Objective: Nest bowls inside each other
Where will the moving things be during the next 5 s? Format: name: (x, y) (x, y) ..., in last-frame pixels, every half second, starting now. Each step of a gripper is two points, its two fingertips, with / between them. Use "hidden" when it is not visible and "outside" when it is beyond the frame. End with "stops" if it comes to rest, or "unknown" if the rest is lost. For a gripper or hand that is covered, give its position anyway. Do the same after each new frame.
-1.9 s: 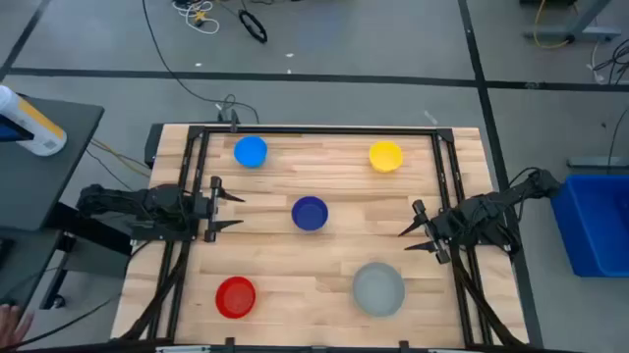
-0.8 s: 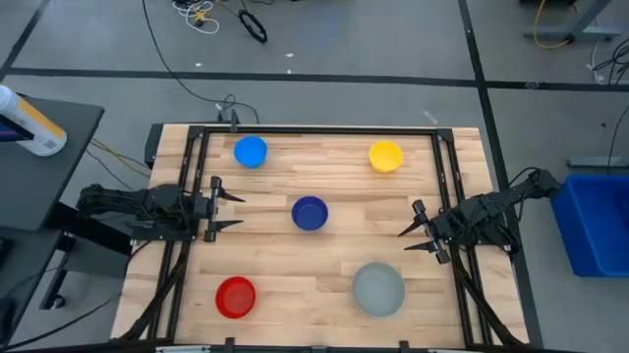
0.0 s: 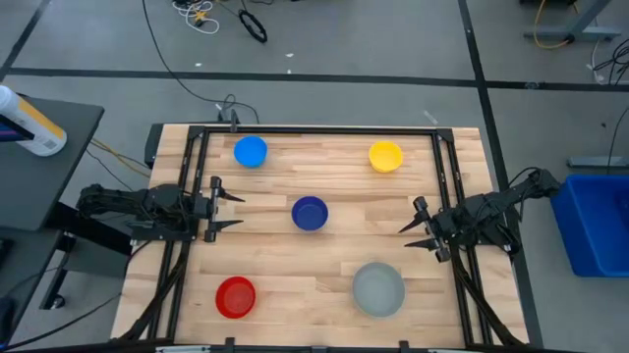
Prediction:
yellow bowl: (385, 156) (385, 156) (385, 156) (385, 156) (385, 156) (385, 156) (385, 156) (383, 159) (378, 173) (370, 201) (376, 254)
robot's left gripper: (245, 201)/(243, 220) (244, 199)/(242, 218) (241, 183)/(244, 200) stops
robot's right gripper: (404, 245)/(399, 232) (404, 225)/(402, 209) (384, 203)/(389, 190) (387, 191)/(394, 180) (373, 198)/(374, 198) (372, 185)/(379, 173) (381, 172)/(386, 164) (376, 180)/(379, 173) (377, 187)/(378, 187) (362, 221)/(362, 221) (372, 280)/(372, 280)

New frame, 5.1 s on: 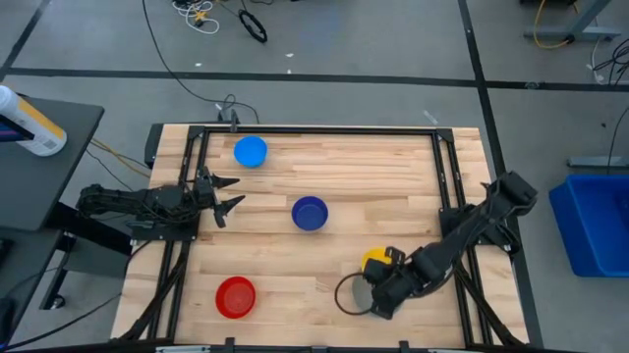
yellow bowl: (378, 265) (377, 276) (377, 311) (378, 322) (373, 311) (374, 274) (375, 260) stops
large gray bowl: (378, 289) (376, 326) (372, 323) (372, 322) (373, 315) (374, 280) (374, 258) stops
robot's right gripper: (373, 286)/(373, 286) (372, 298)/(372, 298) (377, 337)/(377, 337) (376, 346)/(376, 346) (369, 339)/(369, 339) (369, 288)/(369, 288) (365, 278)/(368, 271) (356, 269)/(359, 256) (312, 237)/(314, 226) stops

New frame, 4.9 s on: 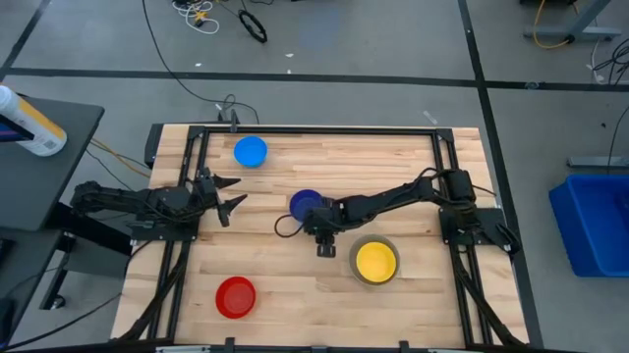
dark blue bowl: (307, 207) (306, 206) (306, 205) (320, 209) (341, 215) (365, 228) (378, 256) (377, 260) stops
robot's right gripper: (316, 238)/(316, 228) (314, 224)/(314, 213) (313, 226)/(313, 217) (313, 222)/(313, 221) (325, 217)/(325, 217) (360, 246)/(360, 246) (366, 274)/(366, 274) (367, 277)/(367, 277) (360, 275)/(364, 264) (321, 248)/(325, 236) (308, 241)/(311, 228)

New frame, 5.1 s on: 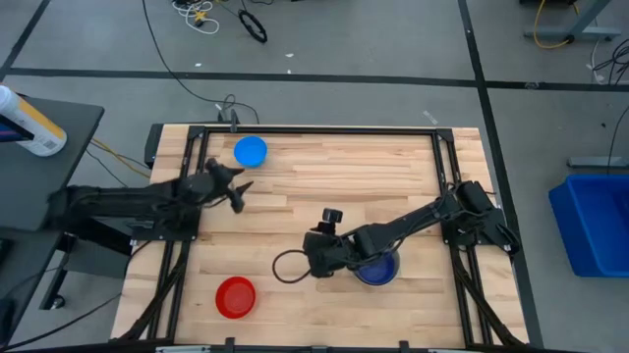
light blue bowl: (251, 151) (251, 151) (251, 153) (251, 153) (251, 152) (251, 152) (254, 150) (259, 151) (265, 152) (271, 153) (271, 151)
robot's left gripper: (245, 170)/(253, 181) (257, 151)/(265, 160) (258, 156)/(266, 164) (255, 157)/(263, 165) (256, 158)/(261, 163) (256, 158)/(263, 165) (263, 161)/(266, 164) (279, 168)/(279, 168) stops
robot's right gripper: (309, 241)/(311, 229) (321, 251)/(323, 237) (327, 255)/(328, 242) (326, 255)/(328, 242) (326, 255)/(328, 242) (326, 256)/(328, 243) (328, 255)/(330, 243) (335, 240)/(336, 240) (376, 251)/(376, 251) (389, 236)/(389, 235) (388, 237)/(388, 235)

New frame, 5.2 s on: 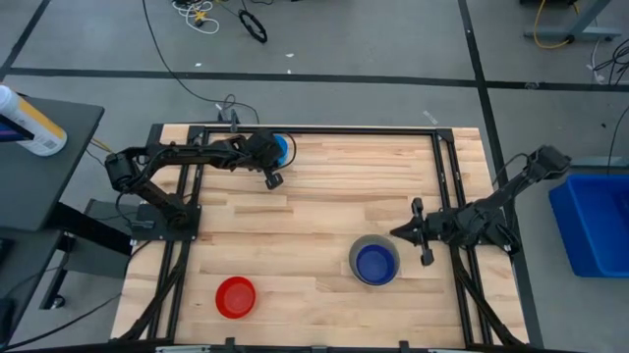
light blue bowl: (271, 150) (297, 189) (322, 228) (344, 253) (363, 258) (376, 262) (372, 263) (371, 264) (368, 266) stops
robot's left gripper: (280, 164)/(280, 164) (289, 180)/(289, 180) (316, 232)/(316, 232) (342, 274)/(342, 275) (361, 278)/(361, 278) (366, 278)/(366, 278) (364, 278)/(364, 278) (363, 274)/(358, 281) (367, 269)/(354, 284) (313, 253)/(303, 268) (283, 248)/(276, 265)
robot's right gripper: (390, 235)/(390, 233) (402, 196)/(402, 194) stops

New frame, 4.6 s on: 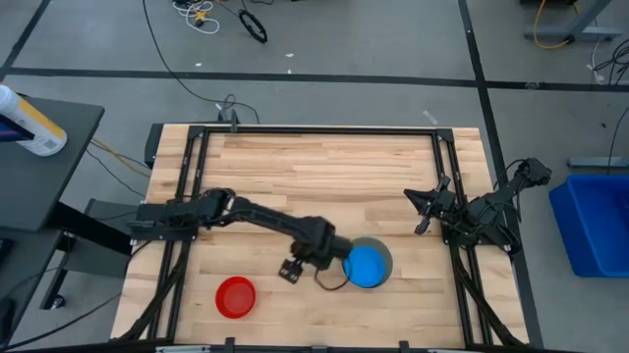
large gray bowl: (367, 262) (367, 262) (367, 262) (367, 262) (367, 262) (367, 262) (367, 262) (367, 262) (363, 265) (353, 265) (351, 261)
red bowl: (235, 297) (235, 297) (235, 297) (235, 297) (249, 292) (284, 280) (323, 272) (363, 265) (356, 262) (348, 261) (347, 259)
robot's left gripper: (299, 253)/(291, 269) (272, 247)/(266, 265) (246, 272)/(241, 289) (246, 277)/(243, 292) (246, 283)/(246, 284) (298, 253)/(298, 253) (345, 242)/(345, 242) (375, 250)/(375, 250) (368, 247)/(368, 247) (359, 248)/(358, 250) (353, 241)/(347, 255)

